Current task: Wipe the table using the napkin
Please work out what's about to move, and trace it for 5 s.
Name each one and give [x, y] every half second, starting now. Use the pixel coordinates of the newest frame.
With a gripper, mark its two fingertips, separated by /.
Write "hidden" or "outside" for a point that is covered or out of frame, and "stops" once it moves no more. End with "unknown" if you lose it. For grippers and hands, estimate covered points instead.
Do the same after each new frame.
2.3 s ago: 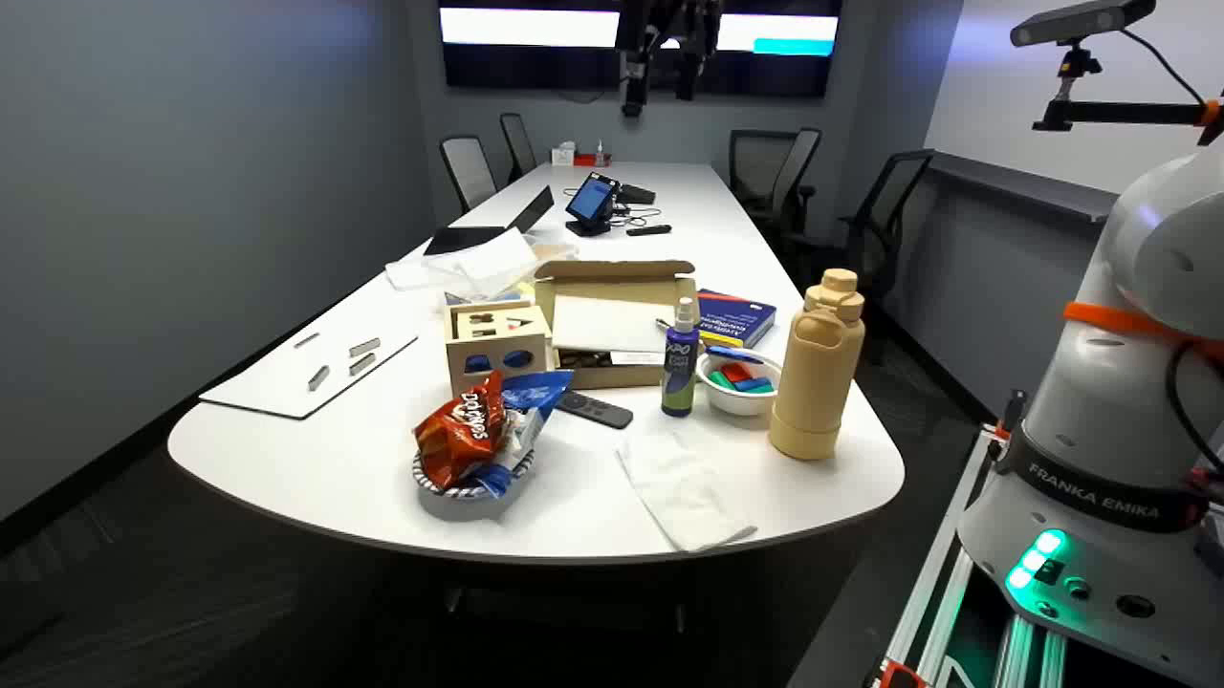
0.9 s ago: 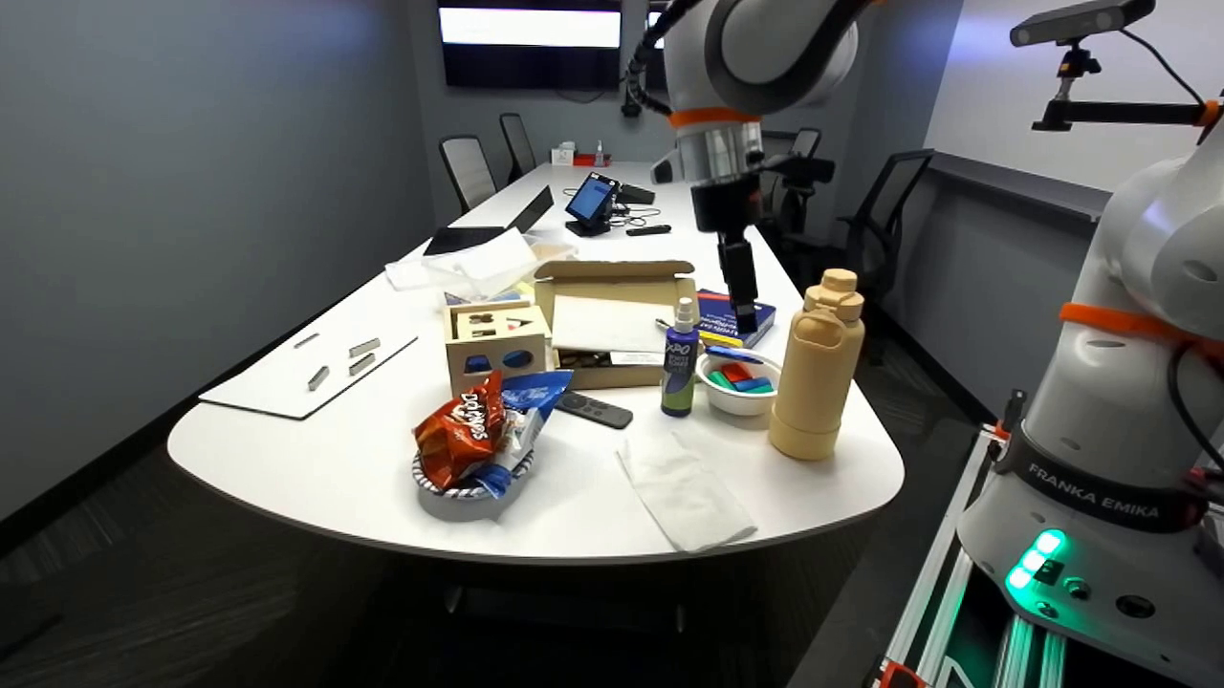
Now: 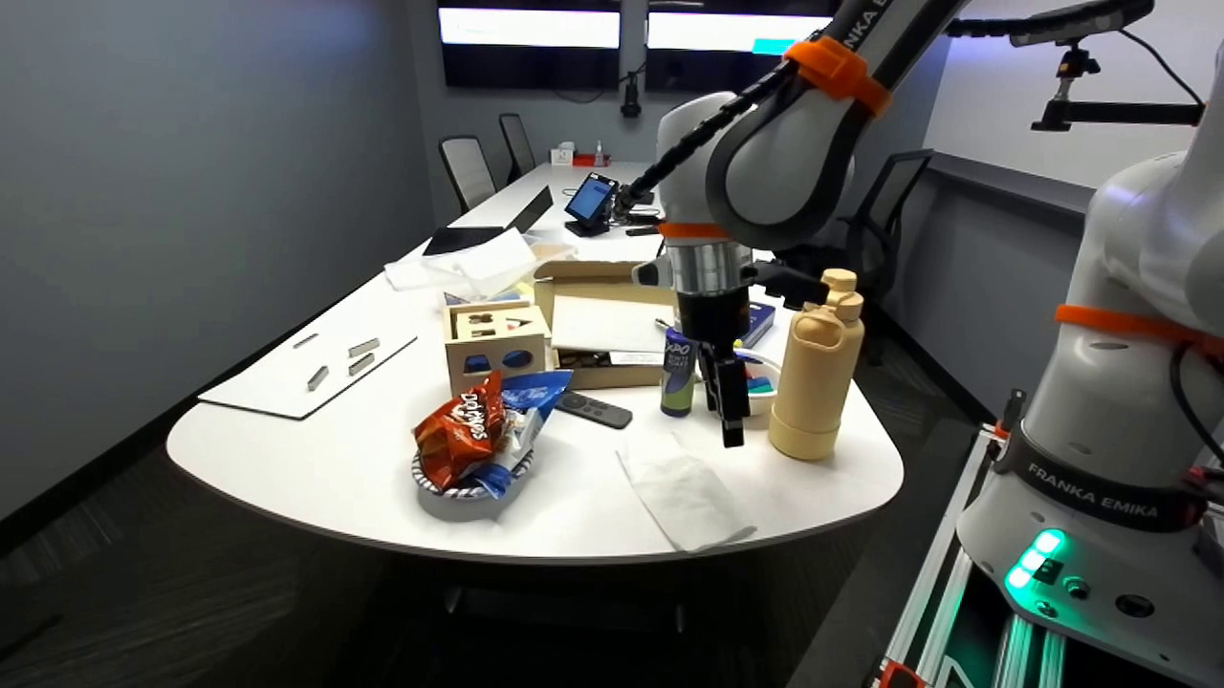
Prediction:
white paper napkin: [683, 491] [683, 491] [683, 491] [683, 491] [683, 491] [678, 486] [673, 485] [647, 497] [608, 506] [612, 496] [633, 479]
gripper: [717, 410]/[734, 444] [706, 452]/[727, 493] [684, 468]/[706, 513] [671, 449]/[693, 496] [678, 466]/[694, 501] [685, 484]/[687, 489] [684, 485]/[685, 486] [659, 500]/[659, 501] [627, 512]/[627, 513] [579, 466]/[578, 467] [624, 439]/[624, 440]

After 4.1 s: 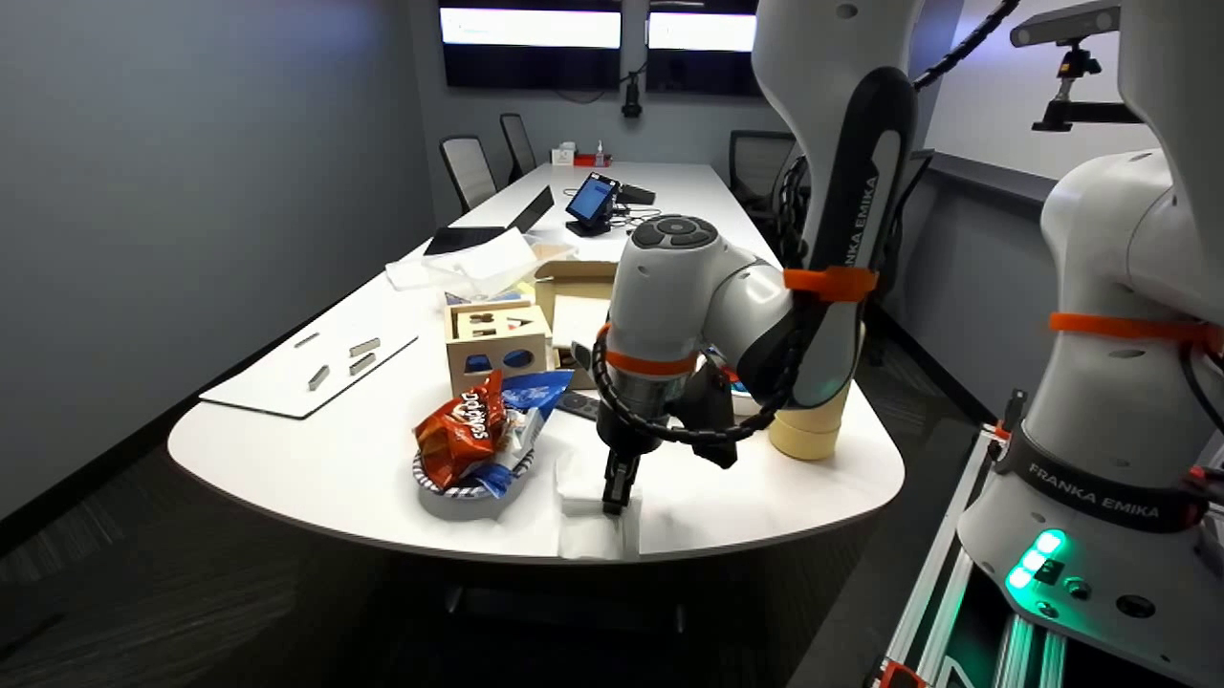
white paper napkin: [597, 508] [617, 491] [638, 474] [649, 476] [641, 517] [619, 527] [602, 476] [639, 449] [685, 460] [709, 489] [677, 503]
gripper: [612, 510]/[612, 511] [581, 446]/[581, 447] [632, 440]/[631, 441] [686, 475]/[686, 476] [679, 530]/[679, 531] [630, 519]/[630, 520] [616, 467]/[615, 468] [653, 430]/[653, 431] [708, 445]/[707, 446] [721, 478]/[721, 479] [690, 489]/[690, 490]

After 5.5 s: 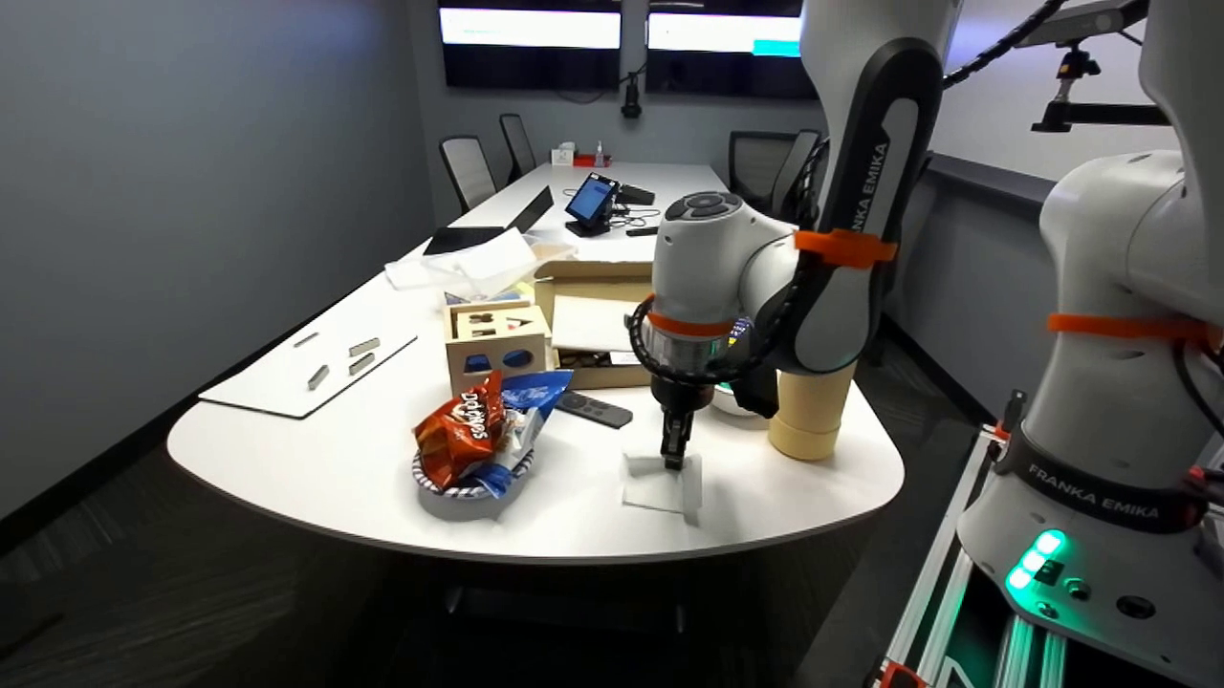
white paper napkin: [662, 472] [672, 442] [697, 436] [730, 451] [748, 469] [739, 483] [718, 491] [705, 484] [692, 477] [677, 512] [643, 537]
gripper: [672, 466]/[672, 467] [684, 435]/[684, 436] [713, 431]/[713, 432] [754, 436]/[755, 437] [765, 460]/[765, 461] [759, 480]/[759, 481] [726, 497]/[726, 498] [693, 477]/[693, 478] [703, 473]/[703, 474] [698, 514]/[698, 515] [663, 536]/[663, 537]

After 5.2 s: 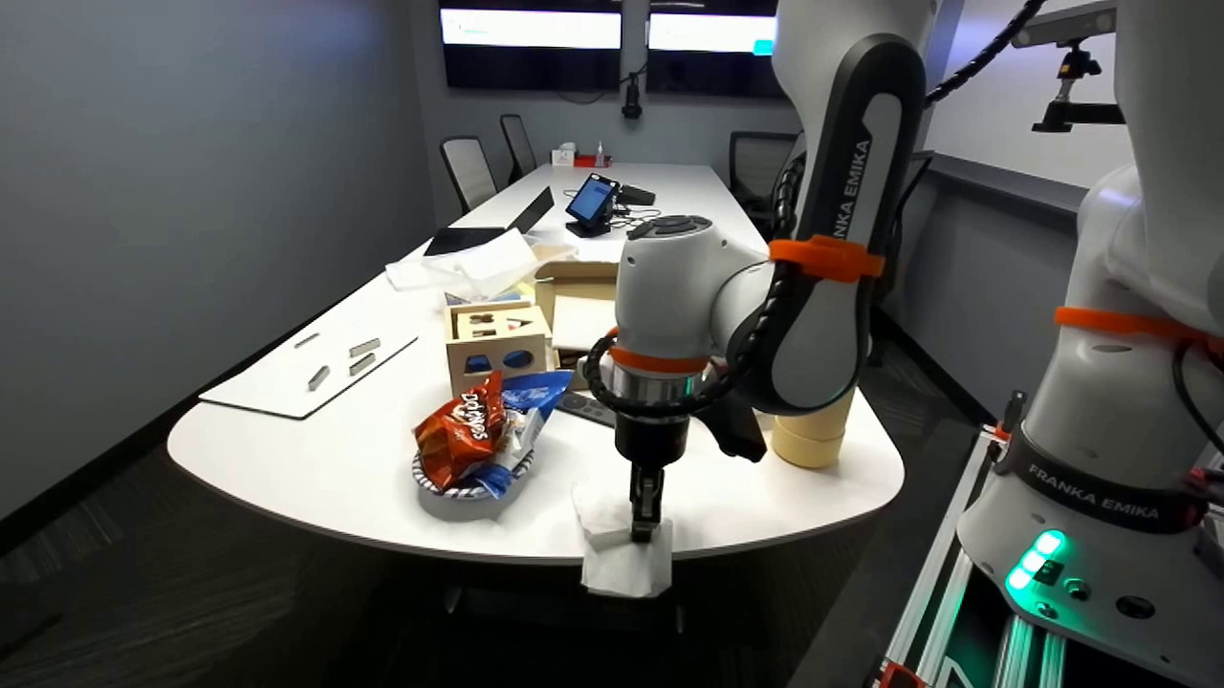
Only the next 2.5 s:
white paper napkin: [624, 541] [581, 509] [599, 470] [610, 451] [640, 432] [660, 438]
gripper: [640, 536]/[640, 537] [594, 500]/[594, 501] [613, 466]/[613, 466] [624, 447]/[624, 448] [647, 415]/[647, 416] [672, 414]/[667, 440]

